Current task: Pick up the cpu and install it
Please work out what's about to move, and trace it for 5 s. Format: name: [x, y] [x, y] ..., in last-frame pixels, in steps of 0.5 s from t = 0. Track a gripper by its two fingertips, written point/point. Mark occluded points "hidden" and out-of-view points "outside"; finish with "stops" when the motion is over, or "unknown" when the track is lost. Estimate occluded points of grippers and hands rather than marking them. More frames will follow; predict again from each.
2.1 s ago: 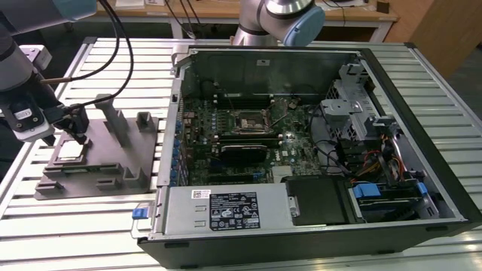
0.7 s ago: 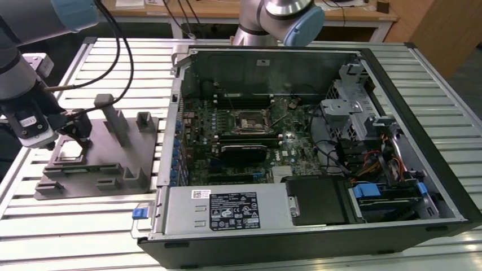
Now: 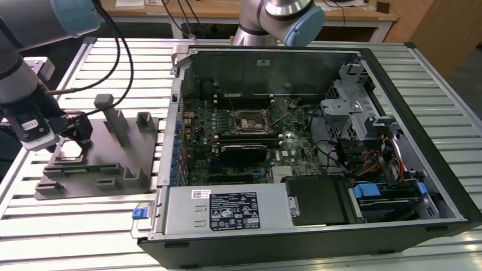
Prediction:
square silver CPU: [71, 150] [71, 150] [71, 150] [71, 150] [71, 149] [71, 149] [71, 149] [69, 147] [67, 145] [65, 142] [63, 141]
gripper: [90, 160]/[60, 163] [90, 161]/[61, 163] [90, 161]/[61, 163] [91, 162]/[62, 164] [91, 161]/[63, 163] [88, 162]/[67, 163] [88, 161]/[67, 163] [86, 160]/[65, 162] [84, 158]/[63, 160] [83, 156]/[61, 157] [82, 155]/[60, 156]

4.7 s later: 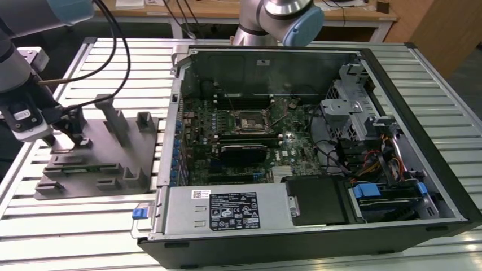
square silver CPU: [65, 142] [63, 140] [61, 138] [59, 135] [56, 132] [54, 130] [53, 128] [52, 127] [51, 125] stops
gripper: [82, 155]/[61, 157] [81, 154]/[59, 156] [80, 153]/[58, 154] [78, 150]/[55, 152] [75, 147]/[52, 149] [74, 145]/[51, 146] [73, 144]/[50, 145] [72, 142]/[49, 144] [71, 141]/[47, 143] stops

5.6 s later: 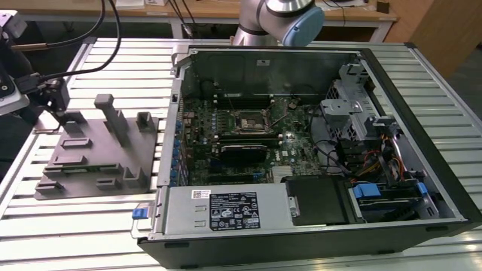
square silver CPU: [47, 122] [46, 120] [44, 119] [43, 117] [41, 115] [39, 113] [37, 111] [34, 108] [30, 103] [24, 97] [17, 90]
gripper: [68, 138]/[44, 139] [67, 136]/[43, 138] [66, 135]/[41, 137] [65, 134]/[40, 135] [63, 132]/[38, 134] [62, 130]/[37, 132] [60, 129]/[35, 130] [58, 127]/[33, 128] [54, 122]/[28, 123] [50, 117]/[23, 118] [45, 111]/[17, 112]

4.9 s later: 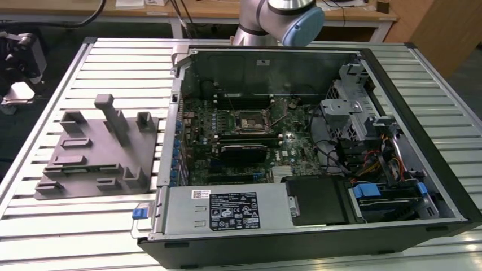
square silver CPU: [19, 92] [12, 83] [8, 76] [8, 72] [16, 72] [25, 72] [33, 72] [41, 72] [48, 72] [56, 72] [63, 72]
gripper: [46, 112]/[18, 114] [40, 105]/[11, 106] [33, 97]/[3, 98] [33, 94]/[3, 95] [42, 93]/[12, 95] [50, 93]/[21, 94] [58, 93]/[29, 94] [65, 92]/[36, 94] [73, 92]/[43, 94] [79, 92]/[50, 93] [86, 92]/[57, 93]

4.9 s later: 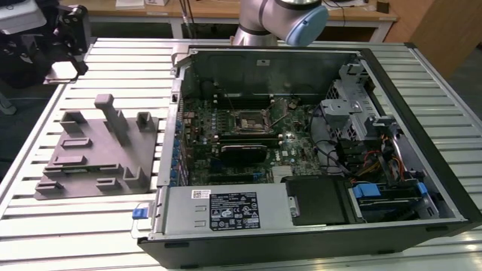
square silver CPU: [62, 72] [70, 72] [78, 72] [85, 72] [92, 72] [99, 72] [104, 72] [109, 72] [113, 72] [119, 72] [125, 72]
gripper: [84, 92]/[56, 93] [91, 92]/[63, 93] [98, 91]/[70, 93] [104, 91]/[76, 93] [111, 91]/[83, 92] [118, 91]/[90, 92] [123, 91]/[95, 92] [127, 91]/[99, 92] [132, 90]/[104, 92] [138, 90]/[110, 92] [143, 90]/[115, 92]

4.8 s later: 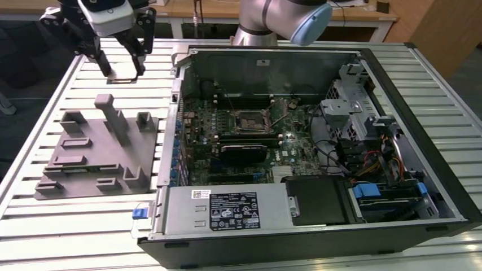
square silver CPU: [123, 72] [128, 72] [133, 72] [138, 72] [144, 72] [149, 72] [154, 72] [158, 72] [163, 72] [168, 72] [171, 72]
gripper: [141, 90]/[113, 92] [146, 90]/[118, 92] [151, 90]/[123, 91] [155, 90]/[128, 91] [161, 90]/[133, 91] [165, 90]/[138, 91] [169, 90]/[141, 91] [172, 90]/[145, 91] [178, 90]/[151, 91] [183, 89]/[156, 91] [189, 89]/[163, 91]

